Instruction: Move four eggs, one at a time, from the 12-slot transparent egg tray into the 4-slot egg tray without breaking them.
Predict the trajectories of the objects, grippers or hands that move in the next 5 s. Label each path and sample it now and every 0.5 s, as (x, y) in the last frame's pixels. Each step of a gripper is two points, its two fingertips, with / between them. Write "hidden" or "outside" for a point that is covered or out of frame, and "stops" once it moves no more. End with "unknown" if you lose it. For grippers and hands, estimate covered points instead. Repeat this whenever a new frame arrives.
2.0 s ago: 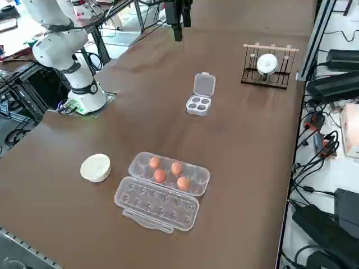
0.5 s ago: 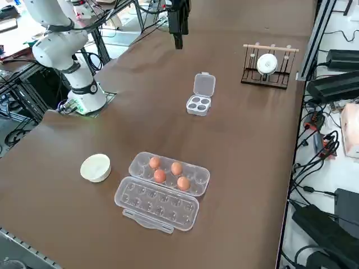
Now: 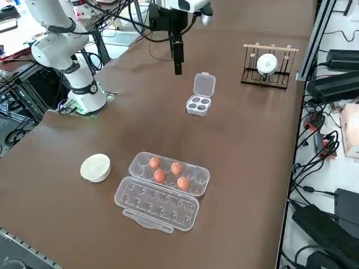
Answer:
gripper: (178, 74)/(174, 58) (177, 88)/(167, 73) (169, 103)/(154, 93) (160, 132)/(142, 122) (163, 152)/(145, 144) (165, 158)/(148, 150) (165, 162)/(148, 154) (163, 164)/(147, 157) (163, 166)/(147, 158) (163, 166)/(149, 160) (161, 167)/(150, 162)

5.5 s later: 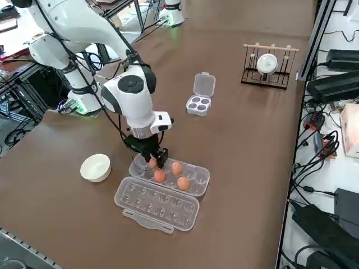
light brown egg: (153, 163) (151, 152) (156, 132) (167, 101) (179, 96) (191, 91) (197, 90) (197, 92) (197, 93) stops
gripper: (160, 167)/(150, 162) (160, 160)/(149, 154) (157, 134)/(147, 127) (173, 106)/(165, 98) (186, 97)/(181, 89) (197, 93)/(194, 86) (200, 94)/(198, 87) (199, 96)/(198, 89) (199, 98)/(198, 91) stops

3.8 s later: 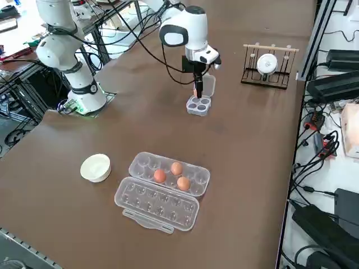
gripper: (199, 97)/(198, 90) (199, 98)/(198, 91) (199, 99)/(198, 92) (198, 100)/(197, 92) (200, 100)/(198, 88) (205, 100)/(203, 88) (201, 114)/(192, 100) (196, 140)/(179, 128) (190, 162)/(171, 151) (190, 171)/(171, 161) (188, 174)/(170, 164)

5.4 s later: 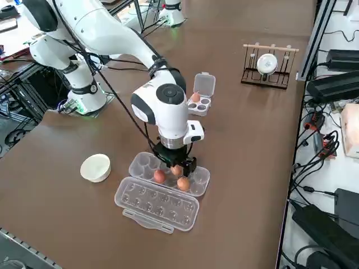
light brown egg: (177, 168) (174, 164) (171, 161) (173, 150) (187, 119) (202, 88) (204, 90) (205, 92) (206, 94) (206, 96) (205, 99)
gripper: (186, 175)/(170, 166) (184, 173)/(172, 167) (181, 172)/(170, 166) (176, 156)/(164, 148) (189, 118)/(181, 109) (205, 93)/(202, 84) (212, 87)/(212, 79) (208, 94)/(209, 87) (205, 100)/(206, 92) stops

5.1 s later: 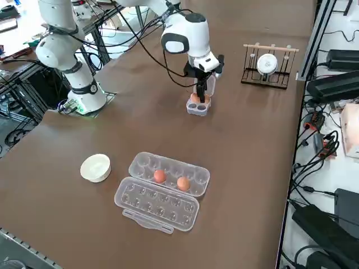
gripper: (203, 102)/(205, 90) (206, 96)/(209, 83) (202, 94)/(203, 81) (191, 110)/(188, 95) (175, 133)/(165, 117) (169, 151)/(154, 137) (169, 160)/(152, 148) (167, 169)/(151, 158) (169, 173)/(153, 163) (169, 176)/(153, 166) (169, 179)/(153, 170)

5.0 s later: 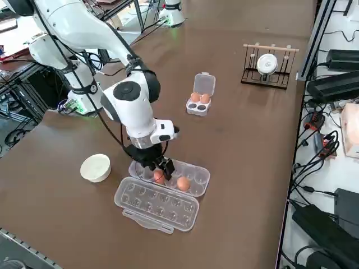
reddish brown egg: (160, 176) (159, 176) (159, 177) (158, 177) (158, 177) (158, 171) (159, 150) (164, 127) (181, 98) (191, 86) (193, 90)
gripper: (169, 179)/(153, 170) (168, 182)/(154, 173) (167, 182)/(154, 174) (165, 181)/(154, 175) (164, 181)/(154, 175) (163, 179)/(153, 172) (162, 162)/(152, 154) (168, 132)/(160, 123) (185, 101)/(179, 92) (194, 90)/(190, 82) (198, 93)/(194, 86)

